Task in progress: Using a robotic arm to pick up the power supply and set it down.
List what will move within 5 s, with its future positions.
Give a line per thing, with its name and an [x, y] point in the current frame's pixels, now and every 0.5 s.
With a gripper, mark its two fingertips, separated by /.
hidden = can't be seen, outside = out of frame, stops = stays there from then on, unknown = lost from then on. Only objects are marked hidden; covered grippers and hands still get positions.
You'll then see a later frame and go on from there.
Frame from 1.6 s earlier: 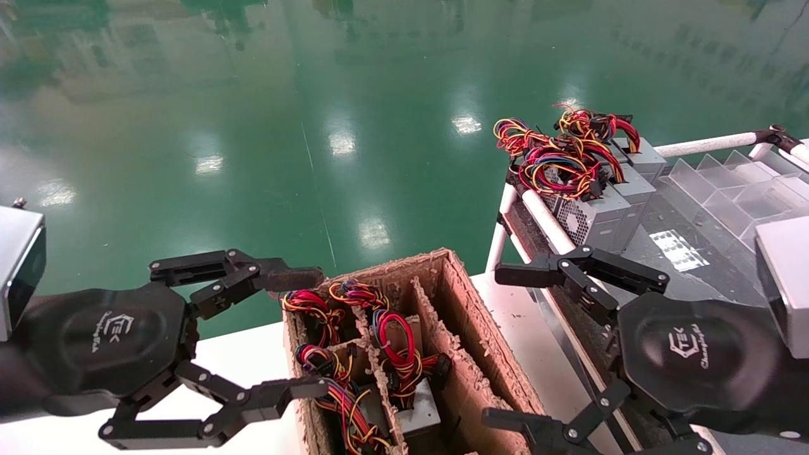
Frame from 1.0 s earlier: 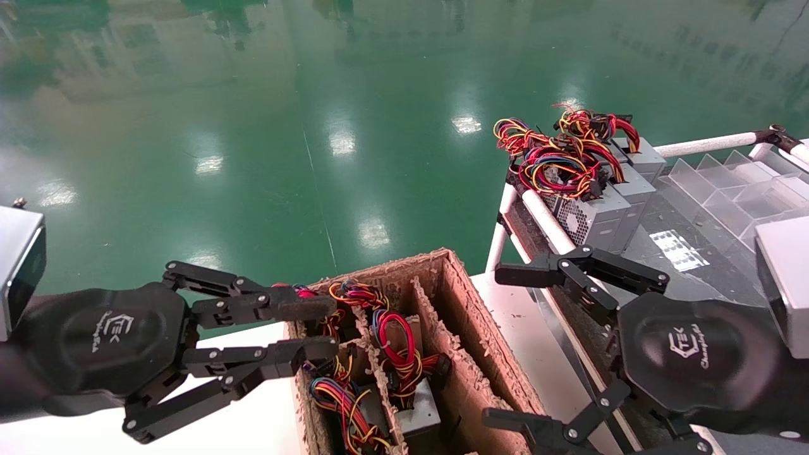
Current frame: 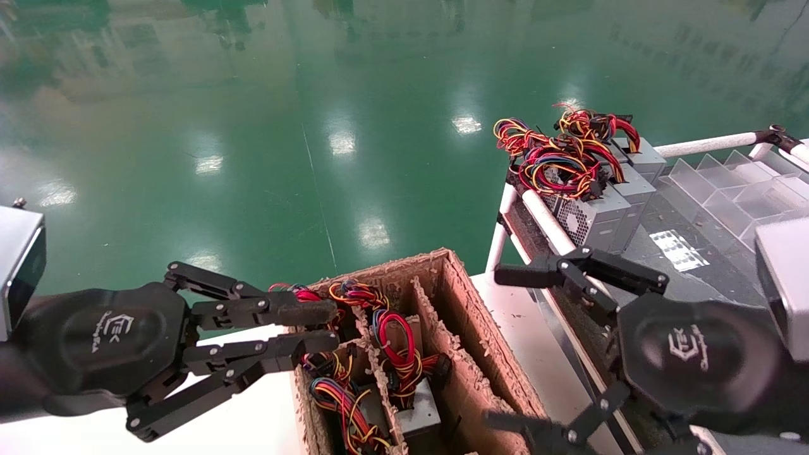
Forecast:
gray power supply with colorful cables: [360, 427] [360, 427] [360, 427] [360, 427] [360, 427] [360, 427] [360, 427] [359, 428] [362, 419] [368, 403] [373, 387]
robot's left gripper: [336, 336]/[336, 319] [331, 359]/[331, 299] [317, 391]/[319, 276] [307, 406]/[311, 267] stops
robot's right gripper: [489, 398]/[498, 293] [476, 388]/[489, 307] [438, 437]/[451, 356] outside/[387, 389] outside/[350, 397] outside/[345, 403] outside/[337, 413] [324, 442]/[330, 425] [326, 424]/[328, 419] [333, 383]/[335, 378] [349, 315]/[351, 310]

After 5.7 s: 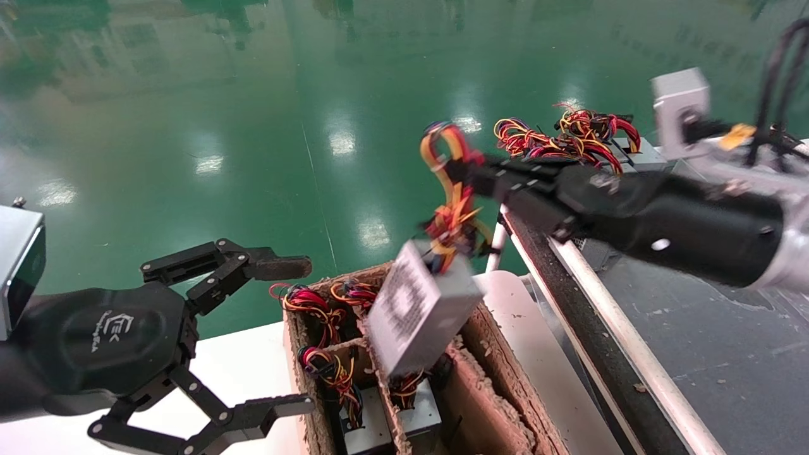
gray power supply with colorful cables: [430, 276] [566, 225] [657, 217] [683, 233] [710, 202] [702, 210] [690, 212] [681, 204] [672, 188] [664, 179] [657, 187]
robot's right gripper: [459, 174]/[461, 171] [591, 127]/[593, 125] [687, 125]/[689, 123] [715, 137]/[718, 136] [750, 118]/[753, 117] [746, 121]/[749, 120] [726, 127]/[729, 126] [712, 119]/[716, 119] [688, 103]/[691, 102] [667, 98]/[670, 97] [656, 104]/[660, 102]

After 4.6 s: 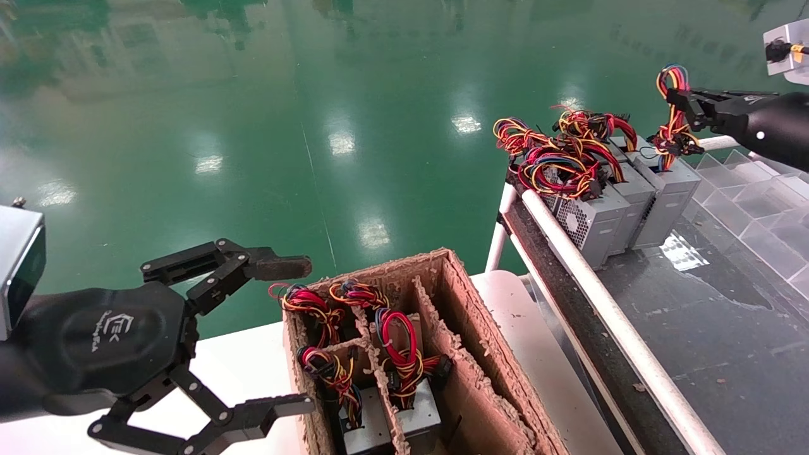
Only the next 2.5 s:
robot's right gripper: [664, 99]/[667, 98] [656, 104]/[660, 103] [660, 85]/[674, 81] [662, 31]/[693, 22] [624, 68]/[662, 45] [574, 140]/[607, 97]

